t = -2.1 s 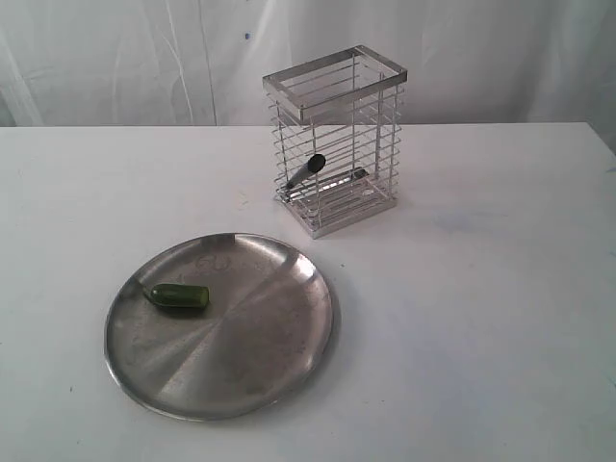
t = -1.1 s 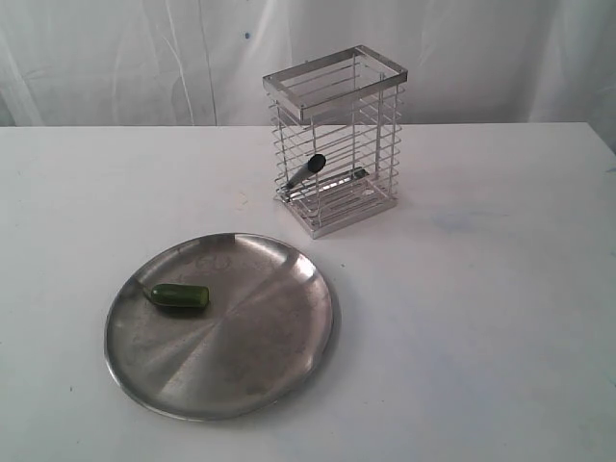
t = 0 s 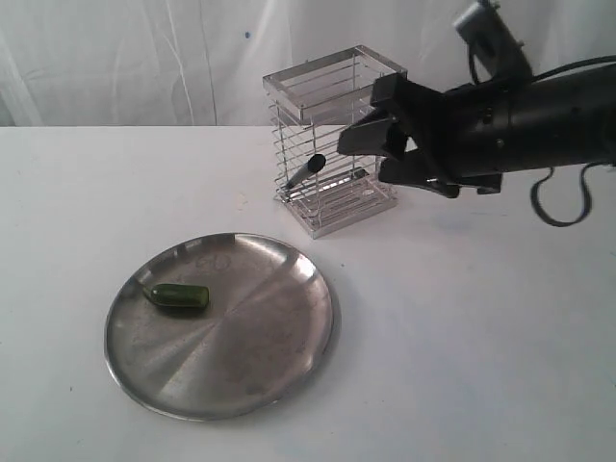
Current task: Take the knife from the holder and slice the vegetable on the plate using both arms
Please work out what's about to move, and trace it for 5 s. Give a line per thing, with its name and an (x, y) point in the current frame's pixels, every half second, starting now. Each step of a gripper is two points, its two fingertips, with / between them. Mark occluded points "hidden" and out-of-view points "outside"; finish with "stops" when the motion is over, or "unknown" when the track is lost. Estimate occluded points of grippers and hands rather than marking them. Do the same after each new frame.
black knife: (300, 176) (300, 176) (300, 176) (300, 176) (300, 176) (297, 175) (285, 175) (271, 180) (274, 163) (293, 142) (348, 161)
wire knife holder: (336, 141) (336, 141) (336, 141) (336, 141) (336, 141) (329, 138) (303, 136) (266, 141) (250, 143) stops
right gripper: (379, 175)/(339, 145) (338, 158)/(295, 133) (336, 167)/(292, 147) (332, 181)/(290, 162) (319, 179)/(286, 163) (313, 172)/(294, 163) (310, 163)/(295, 155) (298, 159)/(287, 151) (298, 133)/(290, 121) (318, 96)/(310, 82) (385, 123)/(376, 107)

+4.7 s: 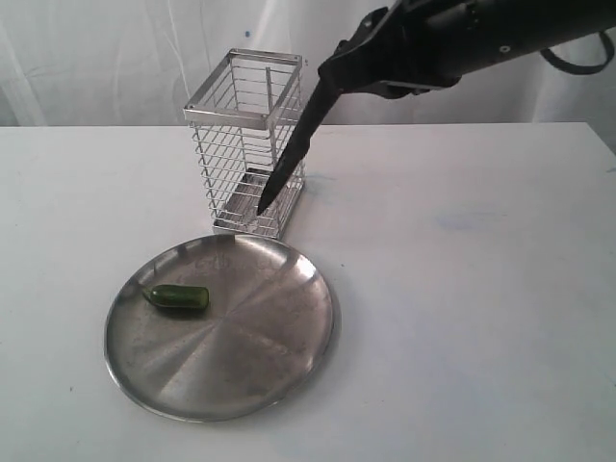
black knife: (300, 137) (380, 177) (428, 164) (422, 169) (409, 158) (335, 142) (294, 107) (259, 93) (248, 161) (243, 199) (272, 205)
left gripper: outside outside outside outside outside outside outside (214, 225)/(198, 214) (223, 207)/(209, 199) (228, 212)/(213, 202) (229, 223)/(214, 213)
right gripper: (328, 83)/(321, 69) (423, 150)/(413, 133) (484, 148)/(479, 128) (479, 154)/(475, 133) (469, 141)/(468, 119) (399, 119)/(398, 99) (357, 77)/(356, 56) (320, 64)/(319, 42) (310, 167)/(308, 147) (320, 242)/(321, 225) (336, 231)/(337, 214)

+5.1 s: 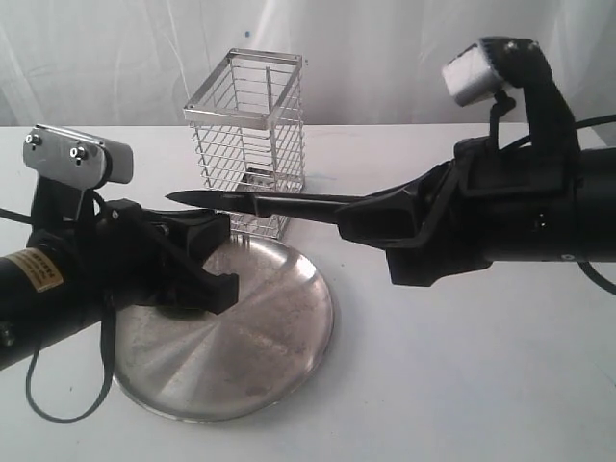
black knife: (279, 205) (308, 213) (311, 220) (301, 217) (277, 200) (278, 196) (279, 192) (272, 180) (276, 170) (284, 159) (288, 144)
left gripper: (229, 225)/(215, 216) (210, 240)/(195, 225) (191, 291)/(176, 259) (186, 310)/(172, 262) (198, 289)/(187, 234) (185, 309)/(177, 259) (173, 329)/(167, 284) (165, 323)/(162, 287) (168, 313)/(167, 283) (179, 324)/(174, 299) (191, 345)/(179, 324)
right gripper: (339, 225)/(340, 208) (353, 224)/(353, 208) (341, 228)/(343, 213) (327, 222)/(329, 207) (313, 204)/(312, 188) (311, 197)/(311, 182) (309, 190)/(309, 176) (306, 179)/(305, 165) (311, 170)/(309, 155) (317, 156)/(316, 141) (320, 138)/(319, 123)

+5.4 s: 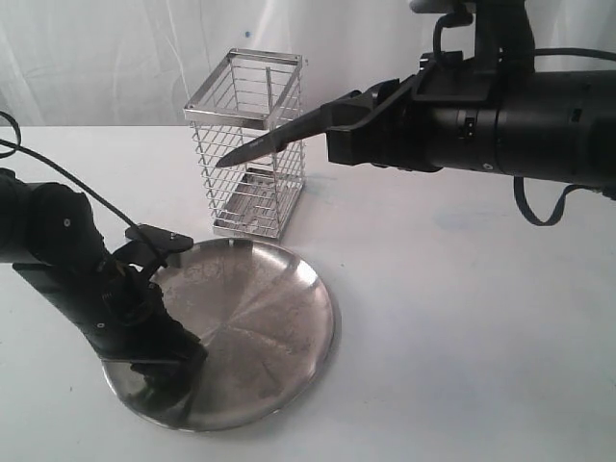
black knife: (291, 132) (283, 129) (268, 124) (252, 119) (243, 170) (240, 223) (243, 239) (257, 263) (265, 314) (252, 349) (250, 365)
left gripper: (200, 362)/(183, 345) (205, 340)/(183, 316) (202, 325)/(175, 294) (199, 311)/(167, 273) (202, 274)/(170, 246) (203, 260)/(171, 235) (202, 260)/(168, 233) (198, 260)/(161, 232) (193, 260)/(154, 234) (188, 272)/(150, 246) (176, 300)/(141, 275)
right gripper: (322, 123)/(321, 108) (318, 120)/(317, 104) (308, 114)/(307, 97) (298, 108)/(297, 90) (293, 163)/(291, 145) (303, 243)/(302, 225) (306, 289)/(310, 270) (317, 323)/(324, 306) (327, 369)/(334, 352) (310, 398)/(319, 380) (303, 408)/(312, 391)

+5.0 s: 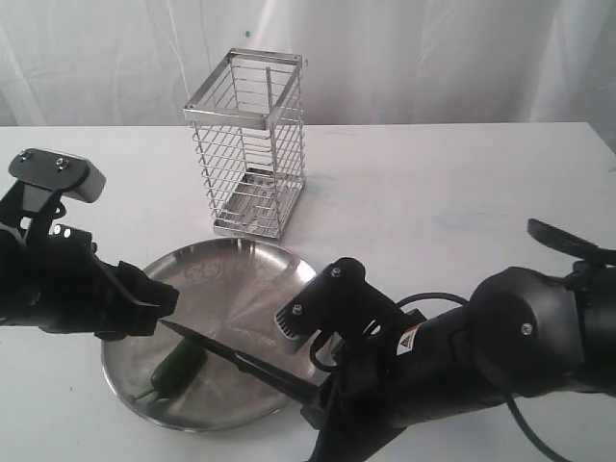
left gripper: (176, 300)/(141, 275) (176, 300)/(141, 275) (176, 300)/(141, 275) (184, 305)/(149, 275) (194, 310)/(160, 275) (204, 316)/(168, 281) (215, 320)/(180, 286) (221, 322)/(187, 289) stops
right gripper: (303, 408)/(312, 391) (307, 405)/(314, 388) (314, 401)/(320, 384) (316, 400)/(321, 384) (316, 400)/(321, 384) (316, 400)/(321, 384) (308, 406)/(317, 389) (300, 406)/(311, 390) (294, 408)/(306, 392) (291, 416)/(304, 400) (290, 413)/(303, 397)

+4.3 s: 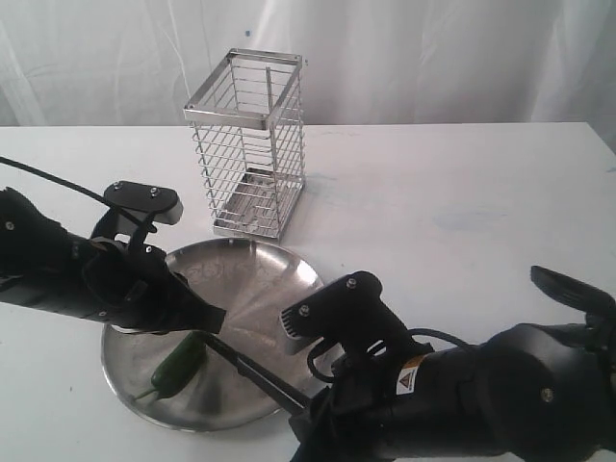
black knife: (248, 369) (248, 364) (247, 366) (246, 375) (245, 378) (245, 381) (244, 382) (235, 371) (221, 358) stops
green cucumber piece: (177, 367) (177, 367) (177, 367) (177, 367) (177, 367) (177, 368) (177, 368) (171, 357) (161, 344) stops
left gripper: (221, 321)/(187, 288) (221, 321)/(187, 288) (221, 322)/(187, 288) (221, 322)/(187, 289) (222, 329)/(189, 293) (229, 339)/(198, 304) (232, 312)/(211, 283) (222, 315)/(212, 289) (212, 346)/(204, 318) stops
right gripper: (292, 417)/(304, 401) (290, 414)/(304, 398) (289, 416)/(302, 400) (287, 425)/(300, 409) (286, 428)/(299, 413) (286, 429)/(299, 414) (286, 430)/(299, 415) (274, 420)/(287, 405) (258, 407)/(270, 393) (254, 409)/(266, 395) (253, 411)/(265, 397)

